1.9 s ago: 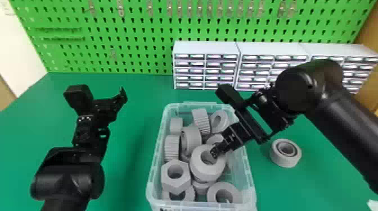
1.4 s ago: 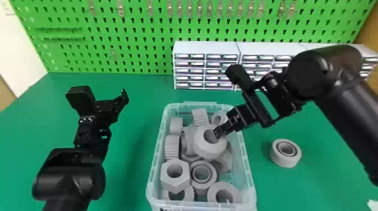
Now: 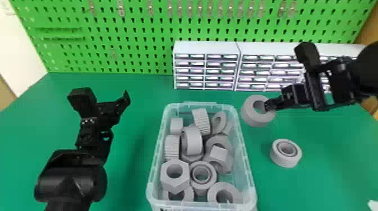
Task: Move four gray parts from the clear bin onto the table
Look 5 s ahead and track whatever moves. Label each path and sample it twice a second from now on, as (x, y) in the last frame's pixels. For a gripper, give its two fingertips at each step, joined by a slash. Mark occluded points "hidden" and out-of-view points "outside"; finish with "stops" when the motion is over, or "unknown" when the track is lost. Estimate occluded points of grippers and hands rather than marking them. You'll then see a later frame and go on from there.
thick gray ring: (258, 111) (260, 117) (262, 124) (263, 134) (263, 146) (265, 159) (267, 169) stops
robot's right gripper: (266, 107)/(272, 107) (270, 113)/(275, 113) (271, 119)/(276, 119) (270, 130)/(276, 130) (270, 141)/(276, 142) (270, 157)/(276, 157) (275, 165)/(281, 166) (271, 165)/(284, 165) (264, 152)/(281, 152) (265, 129)/(282, 129) (265, 113)/(282, 114)

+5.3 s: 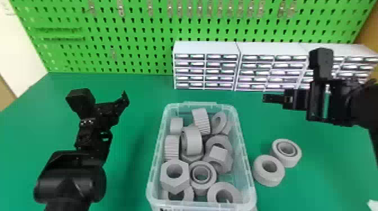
robot's right gripper: (264, 97)/(281, 99) (259, 83)/(276, 84) (250, 77)/(267, 77) (231, 77)/(247, 76) (213, 83)/(229, 81) (199, 90)/(214, 87) (188, 97)/(204, 94) (185, 118)/(200, 113) (184, 134)/(198, 128) (184, 148)/(198, 141) (181, 162)/(195, 154)

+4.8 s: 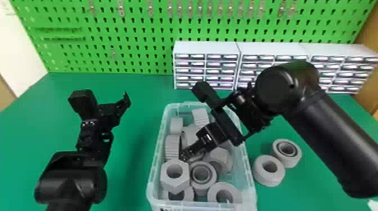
gray hex nut: (175, 176) (175, 176) (175, 176) (175, 176) (175, 176) (175, 176) (175, 176) (175, 176) (175, 176) (179, 165) (183, 153)
robot's left gripper: (98, 96)/(127, 93) (99, 95)/(127, 92) (100, 94)/(128, 91) (102, 94)/(130, 91) stops
robot's right gripper: (182, 157)/(196, 149) (181, 164)/(195, 156) (183, 164)/(197, 157) (182, 162)/(196, 156) (174, 163)/(188, 157) (174, 167)/(187, 160) (172, 169)/(186, 161) (172, 171)/(185, 163) (178, 168)/(182, 166) (180, 163)/(184, 161) (181, 149)/(185, 146)

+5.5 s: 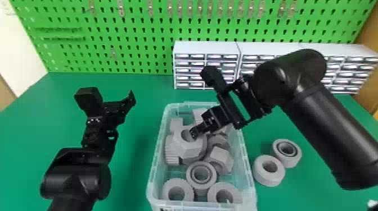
gray hex nut: (187, 142) (203, 128) (220, 120) (236, 111) (246, 115) (256, 118) (262, 123) (263, 131) (261, 138) (260, 141) (259, 146)
robot's right gripper: (192, 134)/(196, 132) (208, 121)/(212, 120) (227, 113)/(232, 113) (242, 106)/(247, 106) (261, 106)/(266, 106) (267, 112)/(272, 113) (270, 119)/(275, 120) (267, 129)/(272, 129) (267, 135)/(271, 136) (265, 138)/(270, 139) (263, 143)/(268, 143)

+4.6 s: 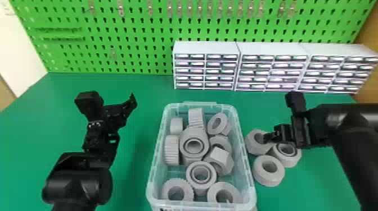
robot's right gripper: (265, 139)/(270, 139) (263, 143)/(268, 143) (258, 141)/(271, 142) (258, 128)/(272, 128) (256, 99)/(271, 99) (248, 81)/(263, 80) (230, 79)/(245, 77) (217, 82)/(231, 79) (204, 91)/(218, 86) (192, 109)/(206, 103) (191, 120)/(205, 113)

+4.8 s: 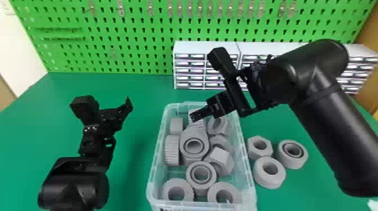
robot's right gripper: (191, 117)/(205, 111) (194, 123)/(207, 116) (205, 131)/(219, 124) (202, 137)/(216, 130) (201, 141)/(215, 134) (208, 147)/(222, 139) (212, 157)/(225, 149) (213, 161)/(226, 152) (215, 155)/(228, 146) (217, 160)/(229, 151) (218, 163)/(227, 157)

